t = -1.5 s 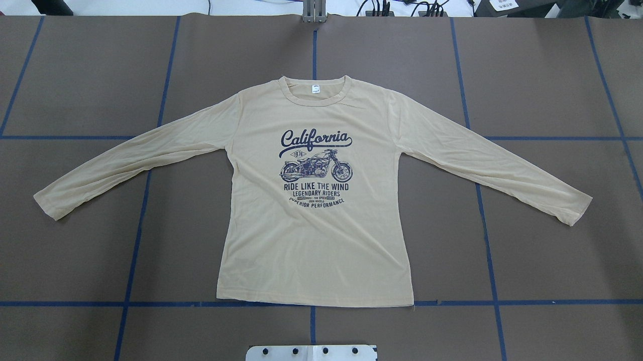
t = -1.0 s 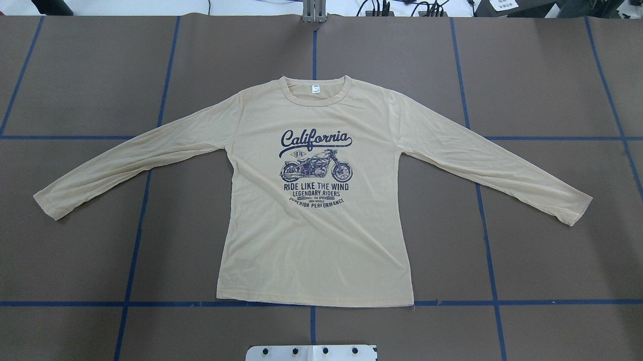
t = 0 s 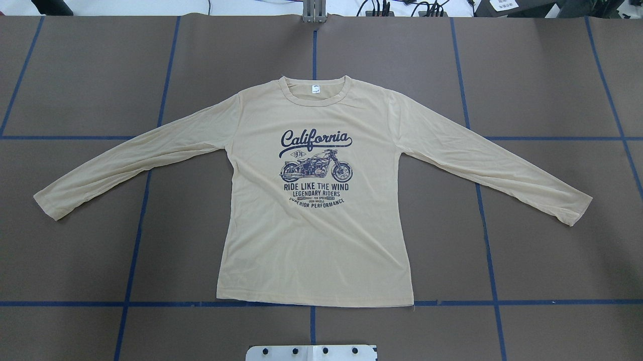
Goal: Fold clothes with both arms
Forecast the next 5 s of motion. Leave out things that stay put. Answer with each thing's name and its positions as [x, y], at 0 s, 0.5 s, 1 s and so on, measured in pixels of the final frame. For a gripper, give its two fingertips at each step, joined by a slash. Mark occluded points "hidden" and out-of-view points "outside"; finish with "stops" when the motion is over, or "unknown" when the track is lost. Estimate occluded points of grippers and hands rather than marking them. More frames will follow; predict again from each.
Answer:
robot's right gripper: outside outside [619, 167]/outside [586, 192]/[616, 188] [580, 200]/[601, 197] [578, 200]/[596, 197] [579, 201]/[594, 198] [585, 199]/[585, 199] [564, 162]/[564, 162] [479, 97]/[479, 97] [380, 66]/[381, 66]

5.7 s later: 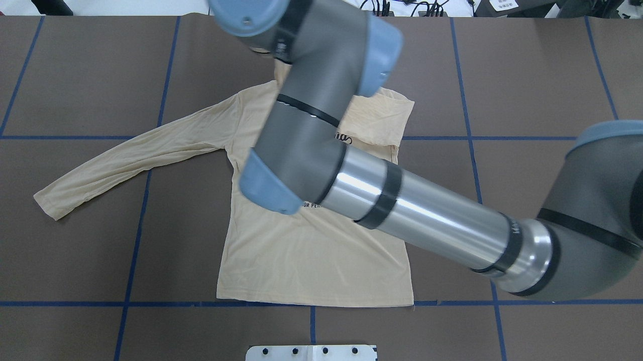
robot's left gripper: outside outside outside outside outside outside/[9, 184] [4, 183]/[33, 207] [26, 198]/[52, 218] [37, 204]/[56, 219] [46, 203]/[63, 217] [54, 207]/[58, 210]
robot's right gripper: [238, 47]/[238, 47] [184, 39]/[206, 51] [168, 29]/[213, 49] [252, 50]/[296, 62] [379, 78]/[425, 79] [494, 110]/[536, 104] [567, 133]/[605, 126] [573, 134]/[610, 127] stops

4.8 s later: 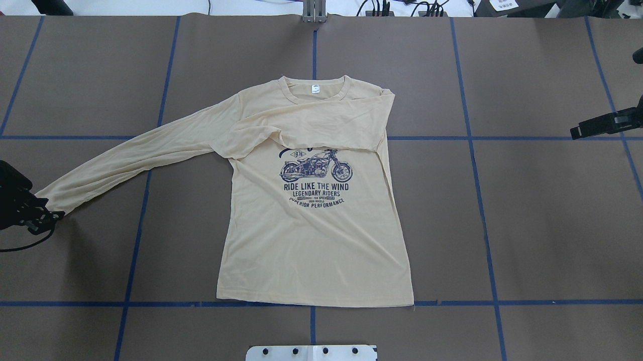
cream long-sleeve shirt: [290, 192] [290, 192] [293, 192] [298, 192] [304, 192] [311, 193] stops
robot's left gripper: [51, 204]/[61, 213] [56, 206]/[57, 207] [80, 194]/[81, 194] [151, 130]/[152, 130] [232, 82]/[233, 83] [330, 99]/[331, 99] [374, 126]/[392, 129] [360, 129]/[400, 133] [289, 155]/[328, 162] [215, 205]/[255, 212] [209, 269]/[248, 269]
robot's right gripper: [573, 134]/[611, 127] [573, 134]/[611, 127] [572, 133]/[610, 126] [570, 132]/[608, 124] [570, 131]/[608, 124] [570, 131]/[608, 124] [570, 132]/[608, 125] [552, 127]/[590, 124] [484, 159]/[524, 161] [435, 224]/[479, 231] [422, 248]/[465, 256]

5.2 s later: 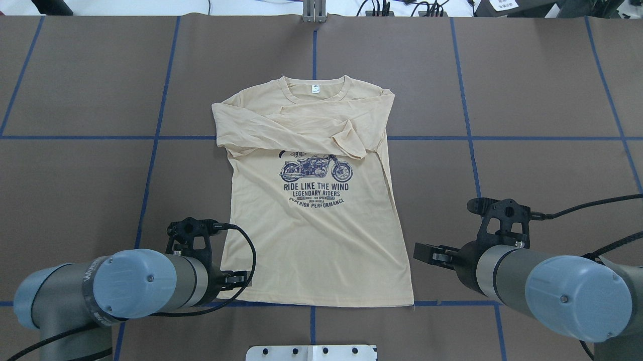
robot's left gripper: [213, 283]/[245, 281] [215, 289]/[240, 287] [218, 289]/[234, 288] [218, 292]/[232, 291] [215, 294]/[229, 293] [215, 295]/[229, 295] [218, 297]/[227, 297] [225, 297]/[226, 297] stops
robot's right gripper: [421, 250]/[464, 258] [420, 252]/[464, 259] [420, 253]/[464, 260] [420, 253]/[463, 261] [420, 253]/[463, 260] [420, 253]/[464, 260] [421, 253]/[464, 260] [410, 261]/[452, 268] [403, 283]/[429, 288] [408, 295]/[419, 298] [407, 301]/[421, 303]

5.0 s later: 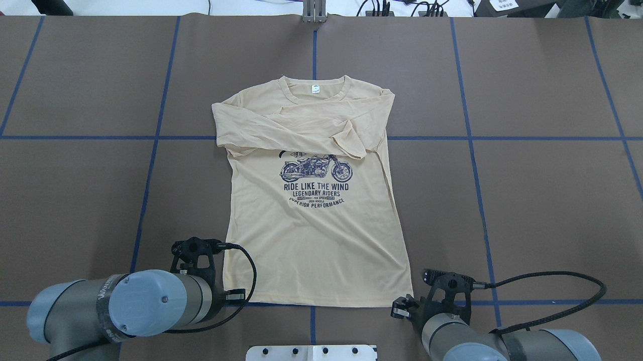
cream long-sleeve shirt: [311, 195] [311, 195] [311, 195] [312, 206] [311, 247] [308, 249] [304, 214] [302, 210] stops
robot's left gripper: [227, 297]/[228, 297] [227, 297]/[227, 297] [228, 297]/[229, 297] [222, 314]/[223, 314] outside [209, 315]/[210, 315] [194, 213]/[195, 213] [209, 176]/[210, 176] [214, 172]/[214, 172] [213, 171]/[216, 171] [193, 178]/[229, 180]
robot's right gripper: [407, 301]/[421, 303] [404, 302]/[414, 304] [407, 297]/[408, 297] [425, 290]/[426, 290] [462, 324]/[463, 324] [417, 274]/[418, 274] [407, 179]/[407, 180] [382, 143]/[382, 143] [373, 138]/[373, 138] [367, 135]/[381, 140] [376, 129]/[412, 137]

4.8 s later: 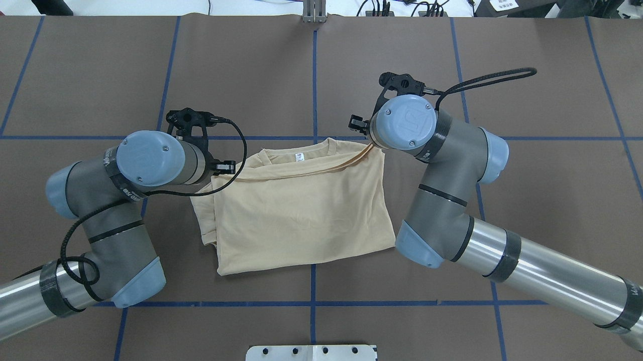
cream long-sleeve shirt: [298, 208] [298, 208] [298, 208] [298, 208] [297, 206] [267, 182] [232, 155] [211, 138] stops
robot's left gripper: [201, 169]/[227, 171] [201, 219]/[240, 218] [213, 258]/[246, 256] [219, 262]/[237, 261] [220, 259]/[221, 259] [183, 188]/[183, 188] [167, 84]/[168, 84] [153, 43]/[175, 54] [134, 49]/[168, 65] [129, 52]/[163, 68] [128, 53]/[162, 69]
robot's right gripper: [367, 128]/[397, 136] [391, 135]/[429, 140] [393, 135]/[431, 141] [392, 136]/[430, 141] [392, 135]/[430, 141] [390, 136]/[428, 141] [389, 136]/[427, 142] [374, 132]/[412, 140] [294, 129]/[328, 146] [263, 150]/[281, 161] [264, 157]/[281, 167]

